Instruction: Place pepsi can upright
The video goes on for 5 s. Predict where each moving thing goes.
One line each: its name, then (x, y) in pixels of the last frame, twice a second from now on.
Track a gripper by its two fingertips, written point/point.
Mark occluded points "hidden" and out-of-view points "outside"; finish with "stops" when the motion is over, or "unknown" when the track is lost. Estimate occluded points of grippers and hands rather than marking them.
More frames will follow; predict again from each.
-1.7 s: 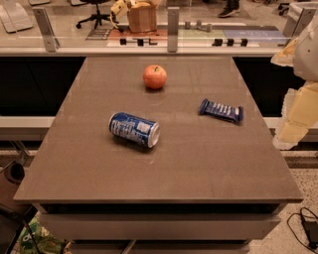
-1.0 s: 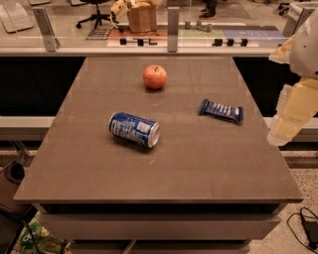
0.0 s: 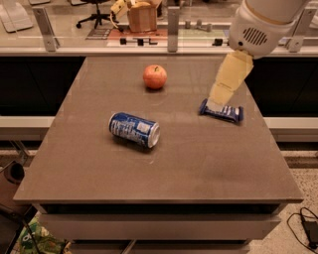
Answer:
robot gripper with yellow fingers: (214, 108)/(233, 47) (189, 109)/(209, 50) (169, 113)/(190, 55) (155, 118)/(175, 61) (147, 119)/(166, 64) (140, 115)/(158, 61) (134, 120)/(152, 67) (127, 128)/(148, 76) (122, 132)/(148, 83) (117, 135)/(149, 87) (112, 138)/(150, 93)

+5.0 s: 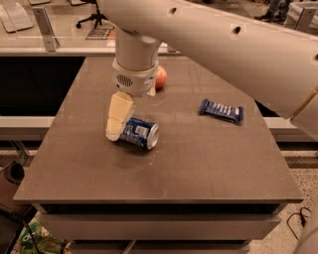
blue pepsi can: (133, 132) (134, 130) (134, 130) (135, 130) (135, 129) (134, 130) (136, 123) (139, 113) (139, 104) (139, 95) (134, 94)
robot gripper with yellow fingers: (112, 138)/(150, 93) (112, 143)/(150, 98) (115, 143)/(148, 104) (120, 139)/(143, 110) (125, 136)/(139, 117) (124, 137)/(138, 118) (126, 130)/(140, 110) (129, 120)/(142, 100) (130, 111)/(141, 91) (130, 102)/(139, 82) (126, 101)/(135, 81)

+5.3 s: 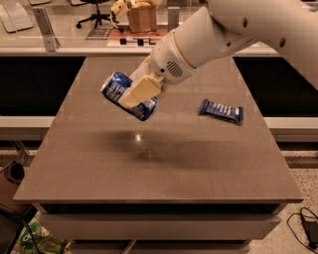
blue pepsi can: (129, 96) (124, 102) (122, 105) (119, 102) (117, 106) (116, 112) (116, 117) stops
robot gripper with yellow fingers: (122, 103)/(130, 83) (116, 109)/(125, 88) (115, 112)/(124, 90) (113, 109)/(122, 88) (111, 113)/(120, 92) (110, 119)/(120, 99) (110, 124)/(120, 104) (111, 125)/(121, 106) (112, 126)/(122, 108) stops

